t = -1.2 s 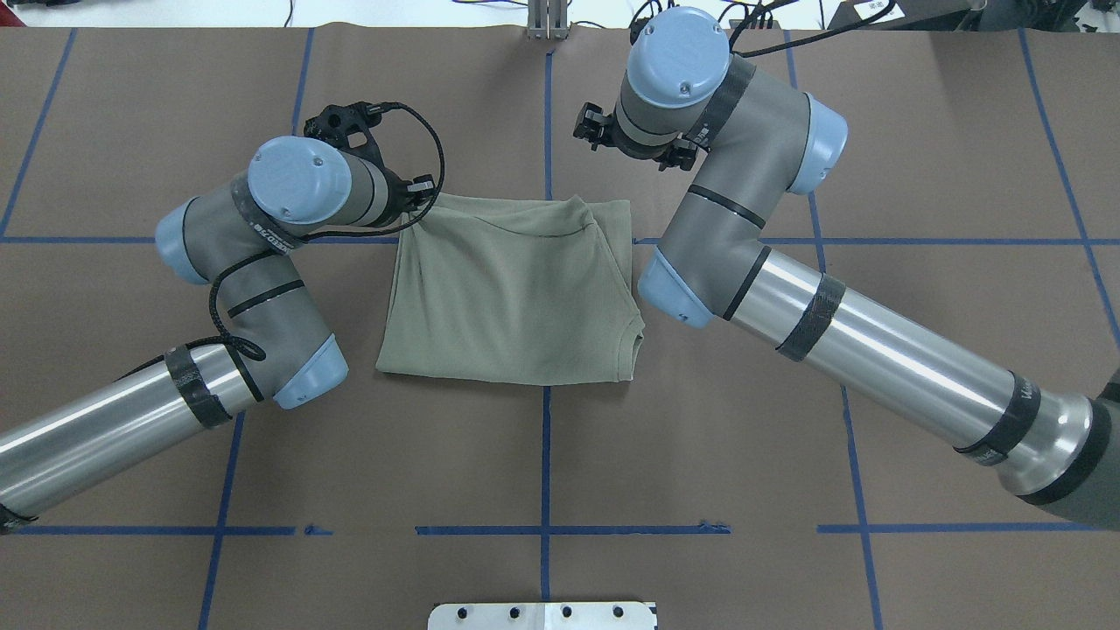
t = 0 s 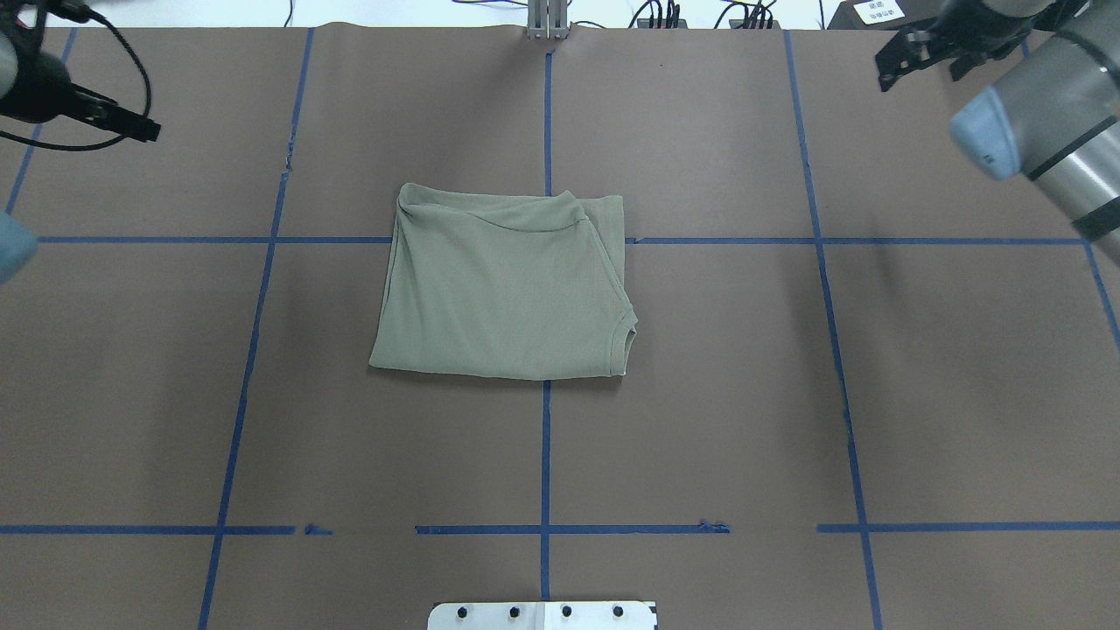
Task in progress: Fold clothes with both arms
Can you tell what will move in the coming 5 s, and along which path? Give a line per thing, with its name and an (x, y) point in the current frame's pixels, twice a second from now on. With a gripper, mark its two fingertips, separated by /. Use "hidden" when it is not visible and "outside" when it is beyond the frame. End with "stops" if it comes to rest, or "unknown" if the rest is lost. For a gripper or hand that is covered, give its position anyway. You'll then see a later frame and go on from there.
robot's left gripper: (86, 103)/(149, 131) outside outside outside outside outside outside outside stops
robot's right gripper: (884, 89)/(950, 78) outside outside outside outside outside outside outside outside stops

